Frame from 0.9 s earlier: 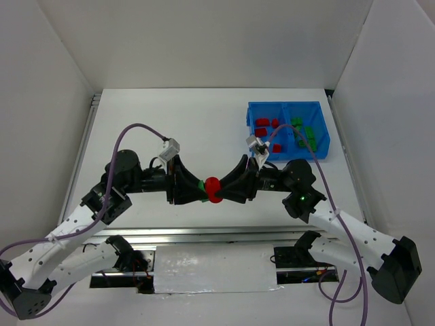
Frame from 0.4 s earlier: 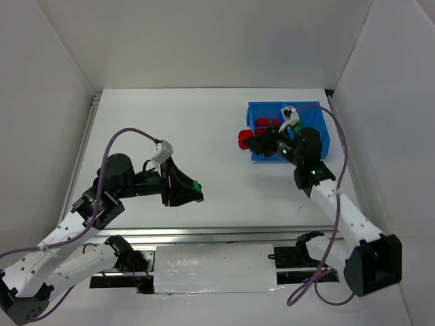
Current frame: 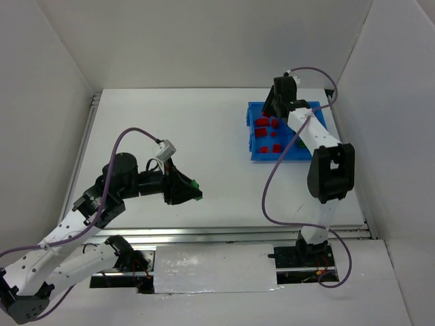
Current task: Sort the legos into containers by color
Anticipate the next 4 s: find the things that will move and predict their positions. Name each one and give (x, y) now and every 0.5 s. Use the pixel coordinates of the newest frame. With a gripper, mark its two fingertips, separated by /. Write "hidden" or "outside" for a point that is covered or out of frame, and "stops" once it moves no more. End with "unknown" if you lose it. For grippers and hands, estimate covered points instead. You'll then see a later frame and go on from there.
red rounded lego: (266, 113) (269, 129) (269, 130) (269, 130) hidden (269, 130) stops
green lego: (196, 190) (194, 177) (200, 175) (204, 172) (234, 143) (281, 129) (303, 132) hidden (303, 132)
robot's left gripper: (198, 186)/(202, 192) (195, 173)/(201, 176) (200, 173)/(205, 170) (203, 171)/(208, 166) (188, 165)/(205, 154) (145, 163)/(169, 158) (139, 176)/(163, 173) (117, 163)/(144, 157) (93, 178)/(119, 168)
robot's right gripper: (265, 109)/(272, 112) (249, 126)/(270, 130) (205, 182)/(217, 165) (197, 176)/(203, 169) (215, 154)/(220, 152) (301, 127)/(305, 131) (295, 123)/(312, 136) (280, 143)/(303, 149) (301, 175)/(323, 177)

